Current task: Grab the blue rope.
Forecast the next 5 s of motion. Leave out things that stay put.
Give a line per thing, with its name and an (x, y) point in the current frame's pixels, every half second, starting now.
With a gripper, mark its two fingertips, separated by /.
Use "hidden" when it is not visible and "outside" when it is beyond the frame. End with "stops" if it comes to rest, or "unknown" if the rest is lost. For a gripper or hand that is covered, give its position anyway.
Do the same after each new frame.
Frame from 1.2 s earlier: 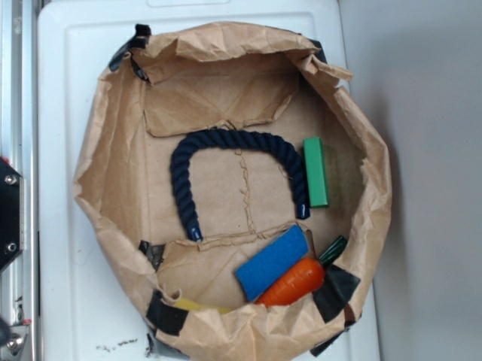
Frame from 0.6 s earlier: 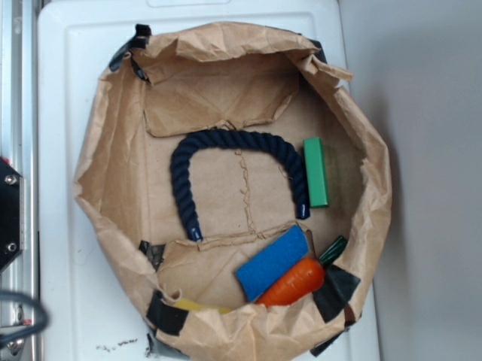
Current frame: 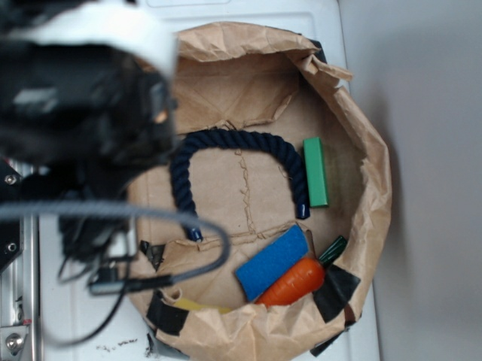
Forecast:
dark blue rope: (236, 171) (236, 171) (236, 171) (236, 171) (236, 171) (236, 171) (236, 171) (236, 171) (236, 171) (234, 176) (232, 180)
black robot gripper: (117, 222)/(117, 139) (167, 193)/(167, 114) (169, 200)/(169, 121) (197, 204)/(197, 128) (242, 205)/(242, 135) (213, 209)/(212, 142) (200, 184)/(197, 120) (208, 180)/(201, 122) (217, 188)/(209, 135) (217, 183)/(211, 147) (217, 179)/(213, 158)

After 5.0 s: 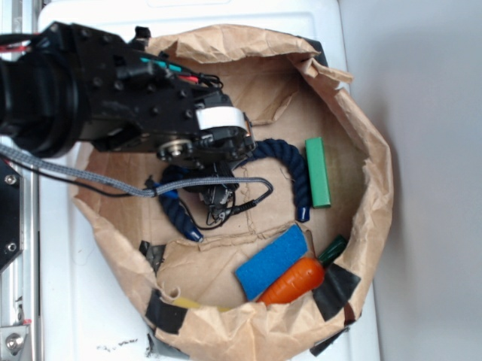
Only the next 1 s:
dark blue rope: (232, 180) (228, 187) (224, 193)
black robot gripper: (217, 179)/(213, 158) (223, 180)/(219, 159) (230, 182)/(225, 159)

